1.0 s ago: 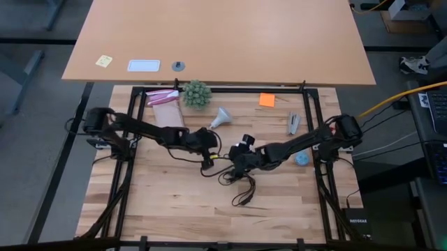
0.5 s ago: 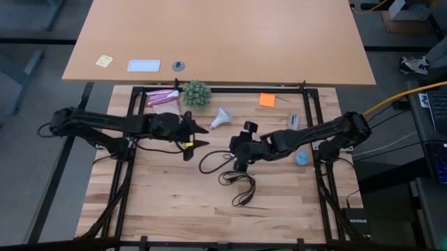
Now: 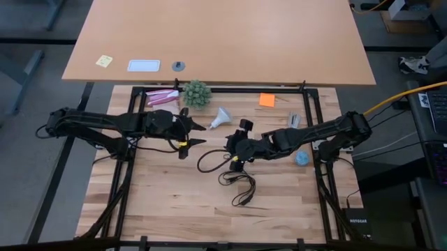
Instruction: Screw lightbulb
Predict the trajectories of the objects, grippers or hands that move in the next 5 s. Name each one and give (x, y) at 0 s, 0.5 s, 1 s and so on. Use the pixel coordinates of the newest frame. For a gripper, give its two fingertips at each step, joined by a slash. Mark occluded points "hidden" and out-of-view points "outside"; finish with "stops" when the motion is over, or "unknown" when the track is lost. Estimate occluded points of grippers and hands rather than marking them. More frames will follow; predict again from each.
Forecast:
robot's left gripper: (205, 130)/(206, 140) (188, 128)/(188, 139) (188, 142)/(187, 152) (186, 143)/(185, 153) (186, 145)/(185, 155) (186, 147)/(184, 156) (183, 151)/(182, 160) (182, 151)/(181, 160) (182, 151)/(181, 160) (178, 150)/(177, 159) (174, 144)/(173, 154)
robot's right gripper: (223, 145)/(226, 137) (253, 143)/(256, 135) (273, 145)/(276, 138) (265, 156)/(267, 149) (263, 174)/(262, 167) (266, 174)/(264, 166) (268, 174)/(265, 167) (266, 171)/(265, 163) (264, 158)/(265, 151) stops

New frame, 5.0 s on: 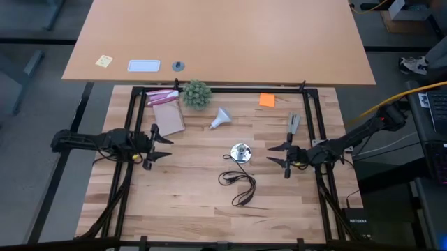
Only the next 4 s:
robot's right gripper: (266, 158)/(267, 150) (272, 153)/(273, 145) (278, 146)/(279, 139) (281, 129)/(284, 123) stops

